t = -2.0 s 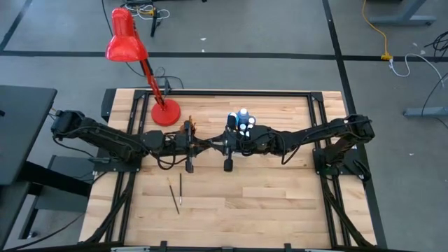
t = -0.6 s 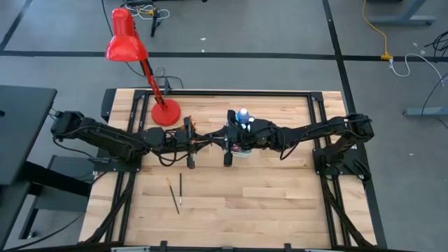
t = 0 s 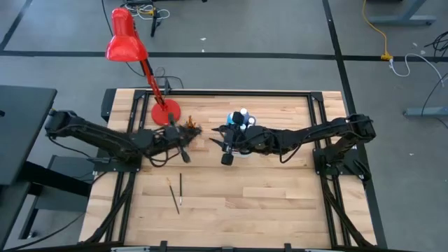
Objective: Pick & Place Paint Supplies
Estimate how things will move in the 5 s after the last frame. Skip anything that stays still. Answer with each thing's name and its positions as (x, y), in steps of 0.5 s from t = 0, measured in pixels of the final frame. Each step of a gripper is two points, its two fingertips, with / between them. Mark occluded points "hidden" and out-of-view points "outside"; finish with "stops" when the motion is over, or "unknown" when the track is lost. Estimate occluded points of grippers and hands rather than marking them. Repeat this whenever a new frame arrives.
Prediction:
thin brown paintbrush: (197, 131) (188, 129) stops
robot's left gripper: (204, 129)/(204, 131) (189, 127)/(189, 129) (184, 132)/(185, 134) (184, 131)/(185, 134) (185, 136)/(185, 139) (197, 146)/(198, 150) (200, 165)/(201, 169) (168, 168)/(172, 172) (168, 177)/(175, 178) (172, 175)/(177, 176) (169, 173)/(174, 174)
robot's right gripper: (209, 138)/(211, 129) (213, 145)/(215, 136) (211, 151)/(213, 143) (211, 154)/(212, 145) (211, 157)/(212, 149) (210, 159)/(210, 151) stops

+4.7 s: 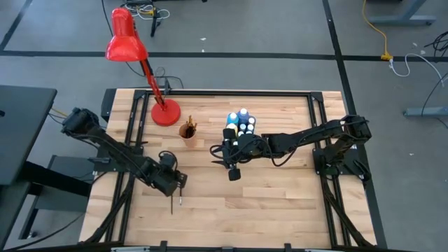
dark paintbrush with gold tip: (171, 196) (171, 196) (172, 193) (174, 176) (177, 161) (182, 150) (186, 140) (190, 131) stops
robot's left gripper: (176, 174)/(180, 176) (170, 174)/(175, 176) (169, 177)/(172, 178) (178, 169)/(178, 169) (190, 143)/(190, 143) (187, 113)/(188, 113) (187, 111)/(187, 111) (189, 121)/(190, 122) (191, 122)/(195, 125) (206, 138)/(210, 143) (188, 166)/(193, 170)

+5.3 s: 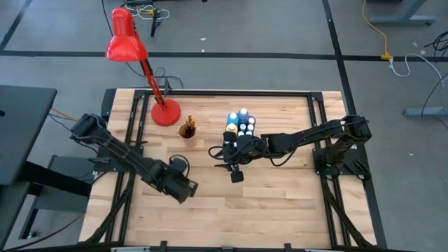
black paintbrush with silver tip: (181, 189) (181, 189) (181, 189) (183, 188) (191, 185) (203, 177) (211, 174) (214, 173) (216, 170) (221, 165) (230, 157)
robot's left gripper: (183, 181)/(187, 183) (176, 199)/(181, 202) (177, 204)/(183, 206) (177, 202)/(180, 203) (179, 197)/(179, 197) (190, 183)/(190, 183) (197, 175)/(197, 175) (200, 171)/(200, 171) (205, 167)/(205, 167) (208, 167)/(208, 168) (209, 159)/(209, 162)
robot's right gripper: (215, 166)/(214, 157) (215, 166)/(214, 157) (215, 166)/(214, 157) (215, 166)/(214, 157) (215, 166)/(214, 157) (216, 177)/(213, 169) (216, 173)/(214, 165) (214, 174)/(213, 166) (218, 171)/(218, 164) (218, 170)/(217, 169) (227, 164)/(227, 164)

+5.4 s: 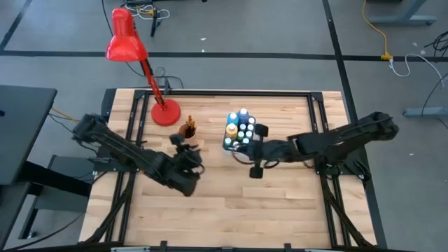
black paintbrush with silver tip: (237, 150) (239, 157) (231, 152) (224, 159) (220, 160) (219, 158) (205, 148) (188, 136) (176, 127) (182, 129) (186, 130)
robot's left gripper: (199, 146)/(201, 150) (208, 159)/(208, 163) (217, 149)/(217, 155) (218, 155)/(217, 165) (217, 158)/(217, 164) (217, 157)/(217, 159) (210, 144)/(210, 145) (187, 132)/(188, 133) (175, 125)/(175, 126) (182, 133)/(183, 134) (186, 131)/(189, 134)
robot's right gripper: (239, 150)/(239, 149) (238, 157)/(238, 155) (232, 152)/(232, 151) (220, 161)/(220, 160) (218, 161)/(217, 160) (218, 163)/(218, 160) (220, 154)/(221, 147) (224, 151)/(225, 143) stops

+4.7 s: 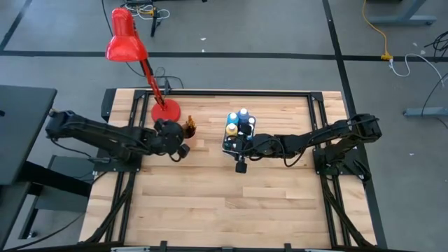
robot's left gripper: (185, 131)/(187, 133) (188, 129)/(190, 132) (176, 125)/(176, 126) (171, 134)/(172, 135) (171, 141)/(171, 142) (174, 143)/(174, 144) (174, 145)/(174, 146) stops
robot's right gripper: (223, 151)/(224, 143) (225, 148)/(226, 140) (254, 136)/(254, 135) (272, 139)/(272, 139) (280, 148)/(280, 148) (278, 153)/(278, 153) (278, 157)/(278, 157) stops

